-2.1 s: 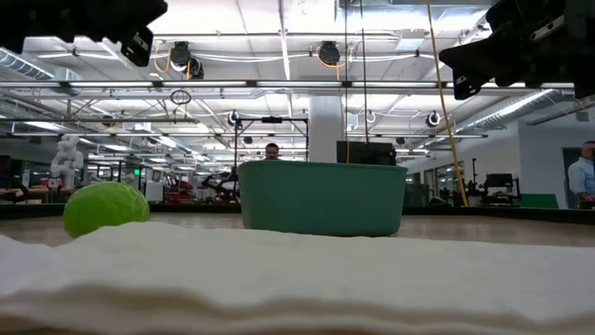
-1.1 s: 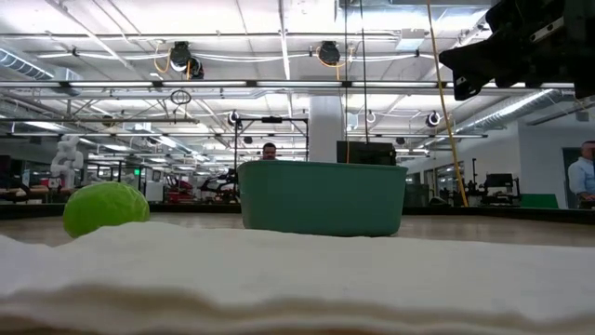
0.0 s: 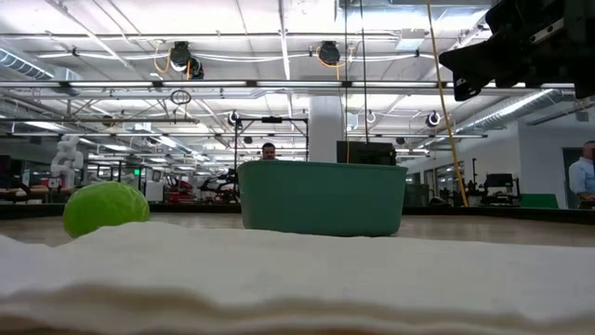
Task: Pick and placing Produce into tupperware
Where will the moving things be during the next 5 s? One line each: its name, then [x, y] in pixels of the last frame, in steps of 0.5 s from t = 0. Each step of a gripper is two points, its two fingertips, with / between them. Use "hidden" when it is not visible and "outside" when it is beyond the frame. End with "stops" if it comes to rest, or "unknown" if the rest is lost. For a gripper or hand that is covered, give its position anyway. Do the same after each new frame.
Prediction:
robot's left gripper: outside outside outside outside outside outside outside [190, 10]/outside [188, 38]/outside [181, 90]/[146, 55] [166, 135]/[129, 100]

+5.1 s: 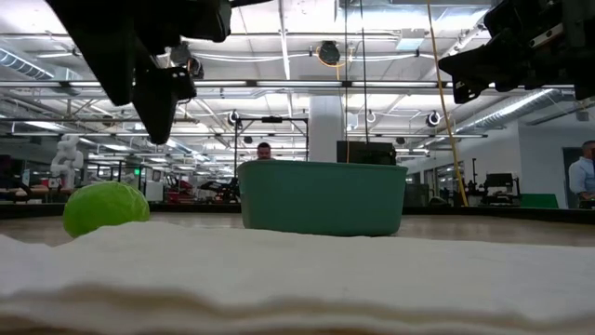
green toy cabbage: [106, 211] [106, 211] [106, 211] [106, 211] [106, 211] [106, 211] [106, 211] [106, 211] [109, 210] [102, 195] [97, 153]
robot's left gripper: [164, 144]/[124, 108] [141, 167]/[95, 131] [149, 188]/[106, 159] [152, 202]/[108, 176] [152, 210]/[99, 193] [152, 246]/[89, 251] [142, 262]/[73, 271] [133, 265]/[58, 277] [128, 264]/[47, 275] [119, 252]/[65, 257] [128, 186]/[82, 180]

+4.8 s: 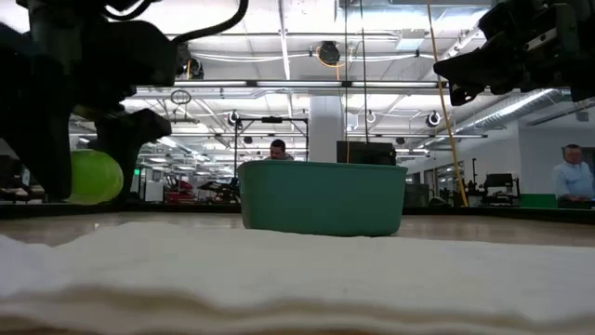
green toy cabbage: [84, 177] [116, 117] [145, 58] [163, 22] [169, 20] [173, 21] [188, 27] [225, 35] [263, 43] [302, 56] [342, 73]
robot's left gripper: [121, 208]/[62, 205] [142, 163]/[101, 152] [179, 82]/[144, 63] [187, 53]/[156, 32] [191, 49]/[165, 31] [193, 48]/[168, 30] [206, 58]/[187, 40] [230, 75]/[213, 59] [279, 67]/[266, 50] [315, 82]/[304, 65] [374, 80]/[366, 59]

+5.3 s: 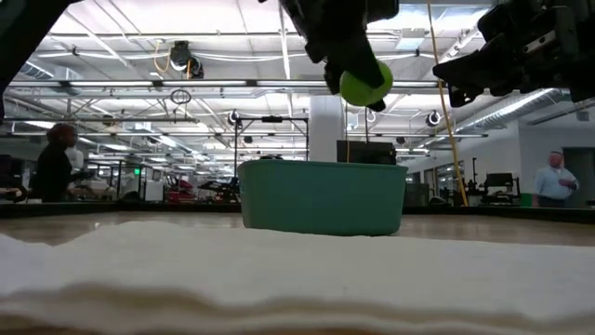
green toy cabbage: [366, 83] [363, 106] [360, 129] [357, 149] [360, 158] hidden hidden hidden hidden hidden hidden
robot's left gripper: [383, 104]/[380, 84] [373, 141]/[387, 129] [356, 167]/[368, 162] [365, 163]/[373, 158] [366, 179]/[378, 173] [363, 178]/[381, 174] [354, 202]/[373, 197] [355, 203]/[376, 194] [349, 212]/[369, 206] [348, 217]/[366, 212] [347, 218]/[362, 213]

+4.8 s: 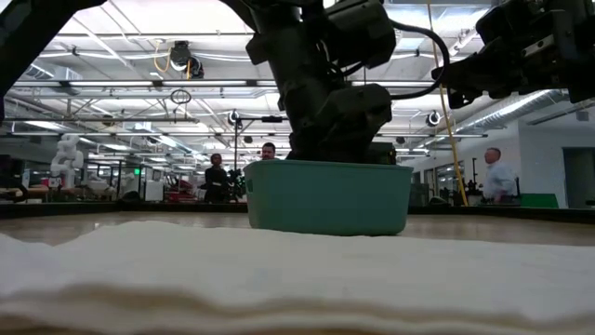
robot's left gripper: [346, 218]/[363, 213] [345, 218]/[366, 212] [344, 218]/[365, 213] [345, 218]/[364, 213] [339, 211]/[358, 205] [337, 204]/[353, 200] [337, 179]/[352, 172] [339, 178]/[343, 176] [334, 179]/[334, 179] [333, 180]/[333, 180] [324, 156]/[324, 156]

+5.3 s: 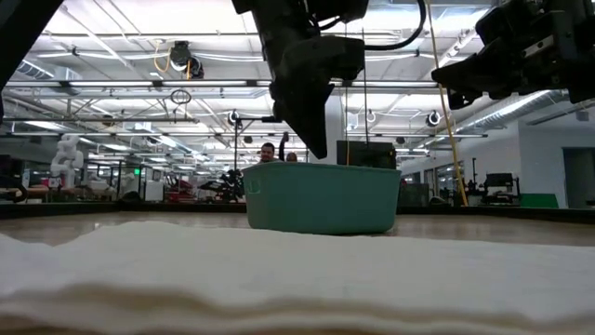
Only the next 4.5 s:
robot's left gripper: [323, 155]/[323, 155] [318, 86]/[318, 86] outside outside outside outside outside outside [194, 7]/[194, 7] [182, 34]/[182, 34]
robot's right gripper: [433, 75]/[433, 75] [433, 78]/[433, 78] [432, 78]/[432, 78] [432, 78]/[432, 78] [432, 78]/[432, 78] [432, 78]/[432, 78] [432, 75]/[432, 75] [432, 74]/[432, 74] [429, 85]/[429, 85] [423, 101]/[423, 101]

